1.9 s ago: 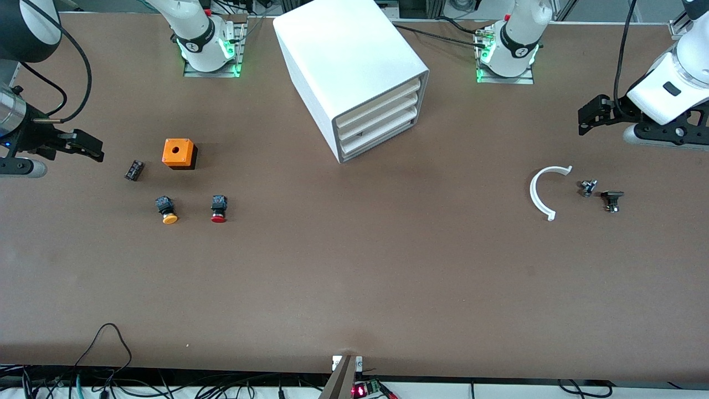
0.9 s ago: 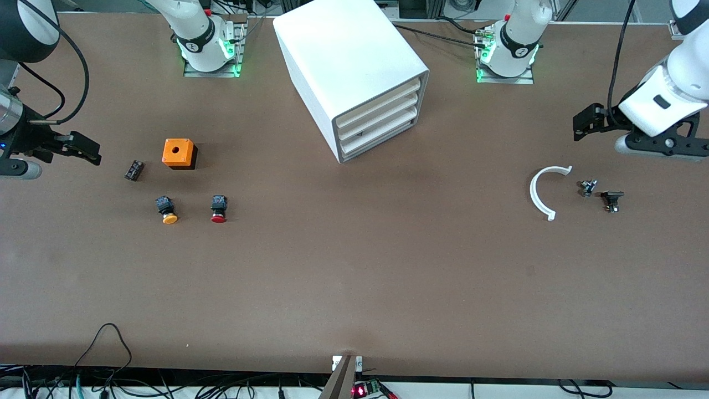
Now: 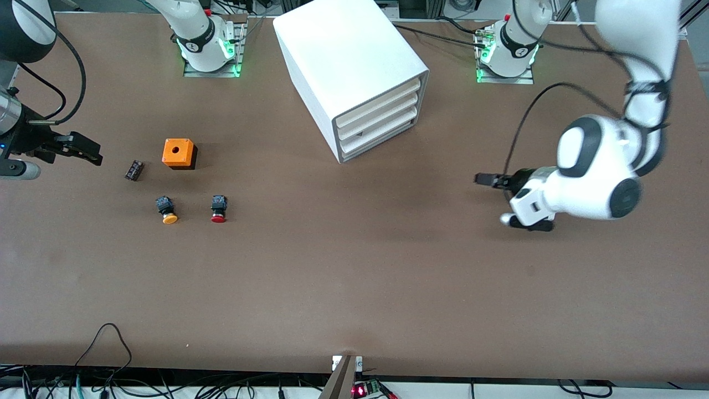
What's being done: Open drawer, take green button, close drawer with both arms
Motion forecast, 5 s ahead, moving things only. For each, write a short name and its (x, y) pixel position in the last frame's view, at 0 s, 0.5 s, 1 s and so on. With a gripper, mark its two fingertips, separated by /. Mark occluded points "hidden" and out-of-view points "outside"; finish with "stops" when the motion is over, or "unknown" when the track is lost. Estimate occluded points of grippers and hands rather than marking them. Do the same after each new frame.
white bottom drawer: (360, 111) (360, 111) (360, 111) (360, 111) (375, 129) (397, 153) stops
robot's left gripper: (476, 178)/(503, 183) (414, 159)/(432, 165) (392, 129)/(406, 138) (382, 122)/(390, 127) (403, 153)/(407, 155) (421, 183)/(431, 187) (476, 209)/(494, 217) (553, 186)/(580, 201) (595, 163)/(636, 171) (592, 155)/(636, 154) (589, 155)/(632, 151)
robot's right gripper: (55, 159)/(98, 162) (60, 161)/(102, 163) (59, 161)/(101, 163) (59, 161)/(101, 163) (73, 164)/(114, 165) (93, 167)/(133, 166) (135, 171)/(176, 164) (221, 182)/(258, 165) (315, 166)/(344, 141) (365, 172)/(384, 141) (375, 184)/(385, 152)

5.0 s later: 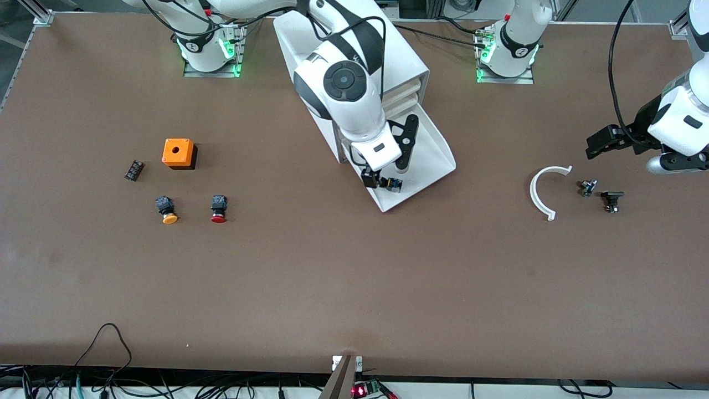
green push button: (388, 183) (388, 183) (388, 183) (388, 183) (388, 183) (388, 183) (388, 183) (388, 183) (384, 180) (379, 176) (373, 173)
robot's left gripper: (589, 155)/(632, 151) (593, 155)/(637, 151) (594, 155)/(637, 151) (596, 155)/(639, 151) (596, 155)/(640, 151) (595, 156)/(639, 152) (598, 160)/(640, 155) (587, 176)/(628, 171) (539, 207)/(575, 202) (478, 225)/(506, 216) (448, 223)/(473, 211)
robot's right gripper: (377, 183)/(386, 151) (385, 180)/(392, 150) (391, 189)/(397, 160) (392, 190)/(399, 161) (391, 191)/(396, 163) (389, 192)/(395, 164) (390, 192)/(395, 168) (391, 191)/(395, 176) (395, 186)/(396, 176) (397, 173)/(397, 164) (378, 182)/(377, 171)

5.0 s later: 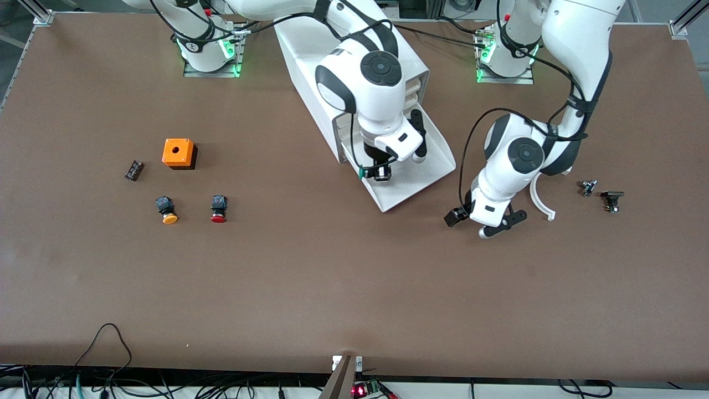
white bottom drawer: (399, 155) (391, 145) (384, 136) (376, 126) (367, 117) (360, 111) stops
green push button: (374, 172) (339, 195) (303, 218) (283, 227) (273, 228) stops
robot's left gripper: (450, 223)/(474, 211) (427, 210)/(448, 195) (408, 191)/(427, 175) (398, 165)/(418, 148) (387, 148)/(408, 131) (382, 140)/(404, 124) (381, 146)/(403, 130) (439, 204)/(460, 184) (523, 183)/(558, 169) (585, 141)/(627, 132) (580, 141)/(623, 133)
robot's right gripper: (380, 181)/(379, 170) (342, 208)/(341, 196) (309, 223)/(309, 212) (290, 234)/(288, 223) (274, 237)/(273, 226) (276, 232)/(275, 222) (275, 230)/(272, 221) (277, 235)/(268, 210) (268, 228)/(265, 196) (242, 222)/(262, 190) (196, 218)/(232, 199)

